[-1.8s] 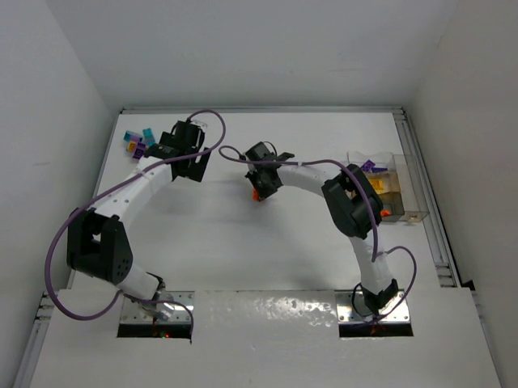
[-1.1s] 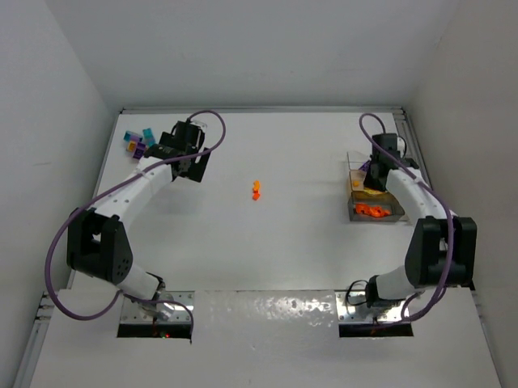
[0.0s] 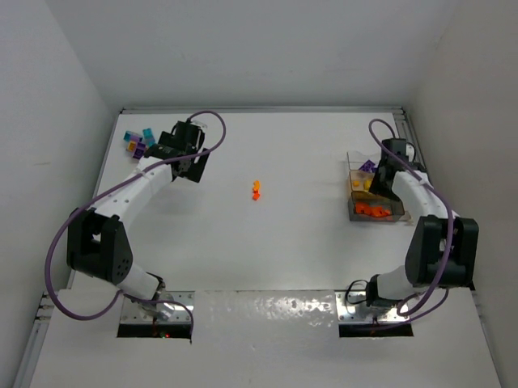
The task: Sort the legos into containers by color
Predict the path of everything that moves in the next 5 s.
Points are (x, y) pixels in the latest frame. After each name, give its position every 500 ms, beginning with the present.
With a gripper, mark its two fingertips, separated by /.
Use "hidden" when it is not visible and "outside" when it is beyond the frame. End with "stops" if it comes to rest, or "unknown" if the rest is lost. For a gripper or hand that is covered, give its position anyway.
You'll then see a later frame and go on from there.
small orange lego: (256, 196) (256, 196) (256, 196) (256, 196) hidden hidden hidden (386, 208) (386, 208) hidden hidden
robot's left gripper: (165, 165)/(191, 174) (136, 157)/(165, 164) (108, 191)/(138, 192) (115, 190)/(145, 190) (115, 187)/(145, 187) (114, 186)/(145, 185) (119, 182)/(148, 182) (134, 184)/(161, 186) stops
robot's right gripper: (378, 193)/(389, 197) (281, 171)/(295, 166) (257, 187)/(271, 187) (253, 198)/(263, 200) (250, 193)/(258, 196) (258, 194)/(258, 194) (339, 163)/(340, 164) (390, 203)/(391, 203) (384, 195)/(397, 202) (291, 161)/(307, 159) (245, 189)/(259, 187)

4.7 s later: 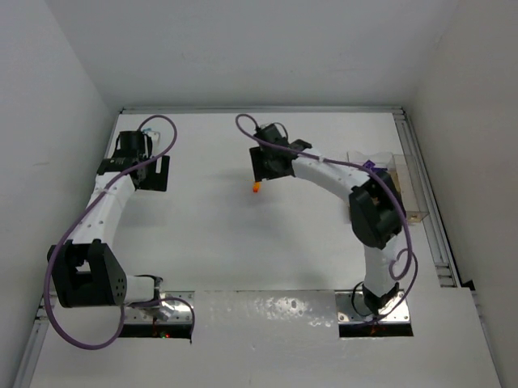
small orange lego: (255, 190) (255, 190) (255, 190) hidden hidden hidden hidden hidden (386, 201) (383, 202) (381, 204)
robot's left gripper: (135, 184)/(161, 187) (135, 184)/(161, 187) (148, 186)/(171, 190) (144, 202)/(167, 208) (135, 199)/(158, 205) (141, 197)/(164, 202) (135, 131)/(166, 137) (144, 169)/(176, 175) (139, 168)/(171, 172) stops
robot's right gripper: (259, 177)/(274, 174) (251, 189)/(263, 187) (255, 187)/(257, 187) (268, 185)/(269, 185) (361, 171)/(363, 171) (386, 204)/(388, 205) (378, 199)/(393, 205) (382, 190)/(398, 197) (382, 197)/(390, 200) (380, 198)/(390, 201) (359, 180)/(373, 181)

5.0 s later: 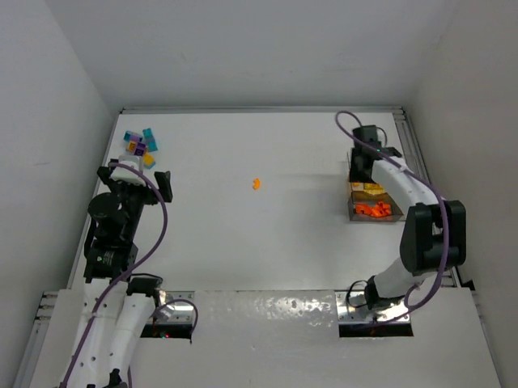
curved yellow-orange lego: (257, 184) (257, 184) (257, 183) (256, 183) (292, 169) hidden (370, 184) stops
robot's left gripper: (137, 167)/(170, 172) (136, 167)/(169, 171) (135, 168)/(169, 172) (135, 168)/(168, 171) (133, 168)/(167, 170) (130, 167)/(165, 170) (132, 167)/(166, 170) (135, 161)/(168, 164) (140, 156)/(166, 150) (124, 150)/(147, 148) (131, 158)/(152, 154)
robot's right gripper: (359, 180)/(373, 181) (259, 168)/(275, 165) (255, 179)/(265, 177) (258, 180)/(259, 180) (284, 171)/(285, 171) (379, 172)/(379, 172) (373, 174)/(380, 178) (368, 162)/(379, 165) (327, 136)/(339, 138) (323, 143)/(334, 145) (319, 140)/(331, 142)

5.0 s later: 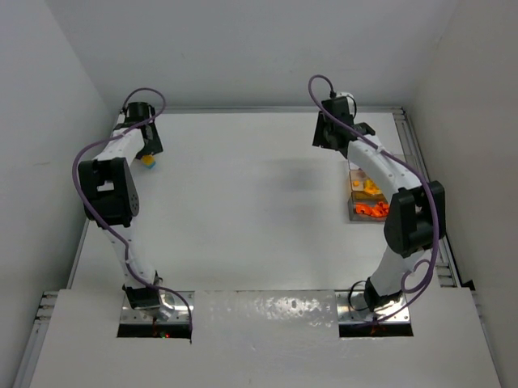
yellow square lego brick: (147, 159) (147, 159) (147, 159) (148, 162) (179, 159) (211, 156) (230, 144) (234, 147) (233, 138) (231, 128) (230, 118)
teal square lego brick: (151, 164) (151, 164) (151, 164) (151, 166) (181, 163) (213, 161) (235, 149) (239, 153) hidden hidden hidden
robot's left gripper: (132, 159)/(153, 154) (142, 163)/(156, 156) (141, 167)/(155, 159) (144, 164)/(152, 159) (151, 164)/(156, 161) (206, 156)/(211, 157) (229, 142)/(232, 145) (232, 149)/(236, 152) (233, 152)/(236, 155) (233, 150)/(237, 153) (227, 118)/(232, 120)
robot's right gripper: (319, 140)/(331, 142) (323, 142)/(334, 144) (324, 144)/(336, 145) (325, 144)/(337, 145) (323, 146)/(336, 146) (277, 166)/(289, 153) (239, 172)/(246, 158) (234, 168)/(241, 157) (234, 160)/(243, 147) (235, 157)/(240, 150) (280, 187)/(286, 181)

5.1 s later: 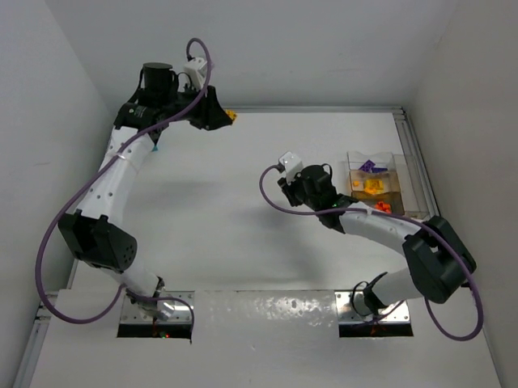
yellow square lego brick: (230, 116) (223, 139) (218, 144) (217, 145) (217, 146) (222, 148) (235, 150) (236, 149) (237, 148) (238, 147) hidden
robot's left gripper: (227, 118)/(232, 121) (221, 142)/(226, 144) (215, 147)/(220, 148) (213, 147)/(219, 149) (213, 148)/(219, 150) (217, 150)/(222, 152) (232, 153)/(236, 155) (233, 152)/(237, 153) (234, 151)/(237, 153) (234, 149)/(238, 151) (221, 140)/(240, 146)
robot's right gripper: (284, 188)/(290, 183) (368, 133)/(375, 137) (411, 165)/(416, 171) (411, 169)/(416, 175) (408, 164)/(416, 175) (370, 147)/(384, 153) (259, 165)/(271, 151) (232, 168)/(240, 153) (229, 156)/(240, 141) (231, 151)/(236, 143) (270, 144)/(277, 139)

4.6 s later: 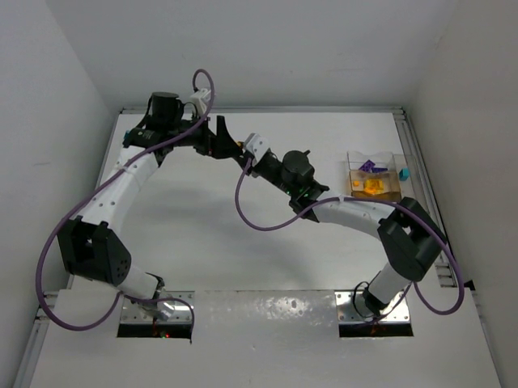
yellow square lego brick: (239, 147) hidden hidden (365, 183) (359, 185) (358, 186) hidden hidden hidden hidden hidden
long teal lego stack: hidden hidden hidden hidden hidden (151, 140) (151, 140) (151, 140) (152, 140) (153, 140) (161, 134)
robot's left gripper: (228, 147)/(243, 153) (209, 134)/(232, 139) (151, 148)/(181, 156) (146, 161)/(174, 168) (146, 157)/(175, 164) (156, 137)/(166, 139) (142, 117)/(162, 117) (144, 130)/(163, 127) (147, 133)/(156, 131) (147, 134)/(157, 132) (151, 134)/(158, 133)
robot's right gripper: (232, 151)/(238, 144) (327, 139)/(335, 138) (375, 172)/(383, 173) (367, 182)/(375, 183) (368, 178)/(380, 179) (324, 146)/(332, 144) (304, 154)/(314, 152) (304, 161)/(313, 158) (305, 164)/(314, 161) (306, 164)/(316, 160) (308, 162)/(318, 158)

